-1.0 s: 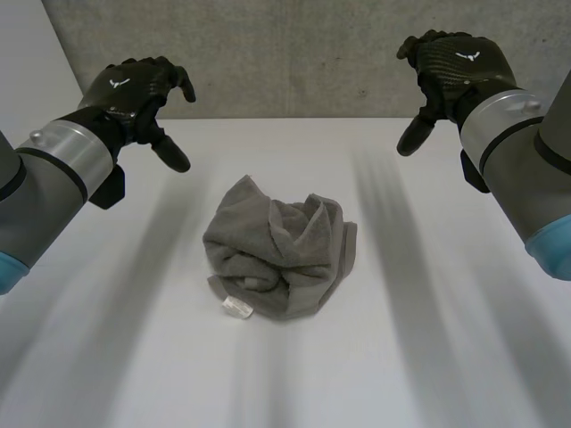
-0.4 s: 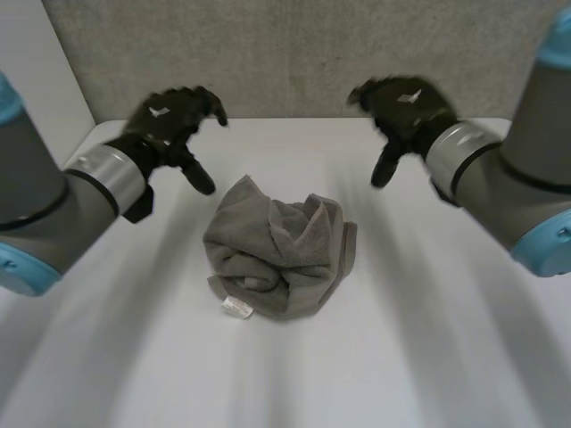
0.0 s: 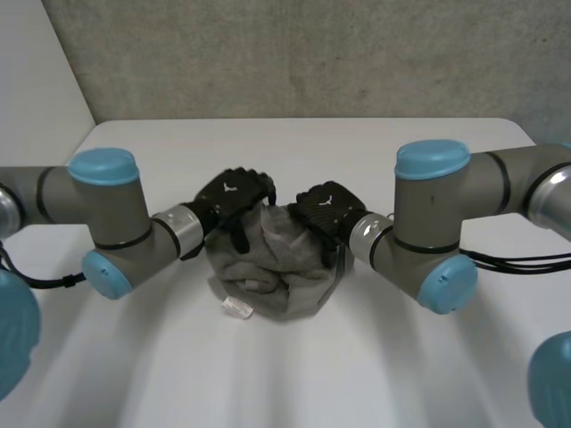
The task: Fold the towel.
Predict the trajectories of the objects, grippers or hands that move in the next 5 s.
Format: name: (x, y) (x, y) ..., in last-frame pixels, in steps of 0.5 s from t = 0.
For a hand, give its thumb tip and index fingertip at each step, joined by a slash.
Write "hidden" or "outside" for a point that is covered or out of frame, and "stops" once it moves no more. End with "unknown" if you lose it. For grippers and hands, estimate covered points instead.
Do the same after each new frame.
gray towel: (279, 251) (285, 251) (277, 102) (263, 117) (269, 205) (273, 202) (271, 212) (269, 220) (269, 221) (244, 226) (239, 229)
left robot hand: (244, 250)/(272, 202) (253, 241)/(269, 219) (214, 59)/(225, 32) (206, 146)/(217, 128) (182, 236)/(195, 214) (152, 227)/(163, 203) (146, 258)/(160, 230) (141, 278)/(152, 258) (146, 281)/(156, 259) (76, 227)/(78, 213) (64, 219)/(65, 207)
right robot hand: (327, 263)/(293, 214) (340, 245)/(306, 213) (358, 46)/(338, 18) (330, 168)/(302, 135) (350, 227)/(322, 193) (387, 216)/(367, 188) (379, 232)/(362, 203) (380, 238)/(362, 210) (379, 246)/(363, 222) (373, 275)/(353, 232) (365, 285)/(347, 248)

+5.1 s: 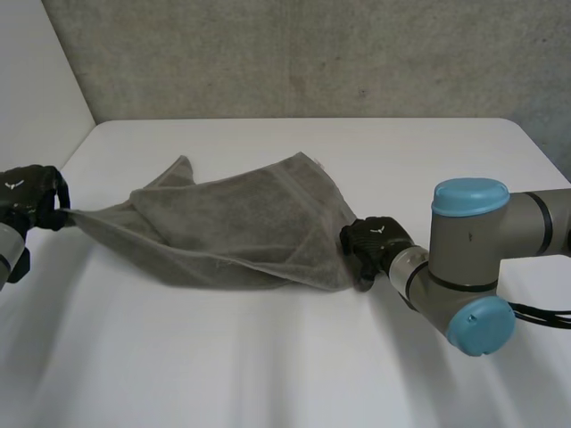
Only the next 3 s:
gray towel: (239, 229) (240, 230) (239, 229) (240, 218) (244, 197) (253, 187) (262, 176)
left robot hand: (64, 219)/(66, 208) (67, 221)/(70, 210) (67, 221)/(70, 210) (71, 198)/(75, 186) (86, 163)/(92, 149) (106, 162)/(113, 148) (127, 160)/(134, 147)
right robot hand: (363, 286)/(346, 251) (365, 269)/(346, 245) (367, 260)/(352, 239) (383, 213)/(372, 196) (405, 153)/(395, 140) (400, 160)/(388, 144) (395, 167)/(380, 148)

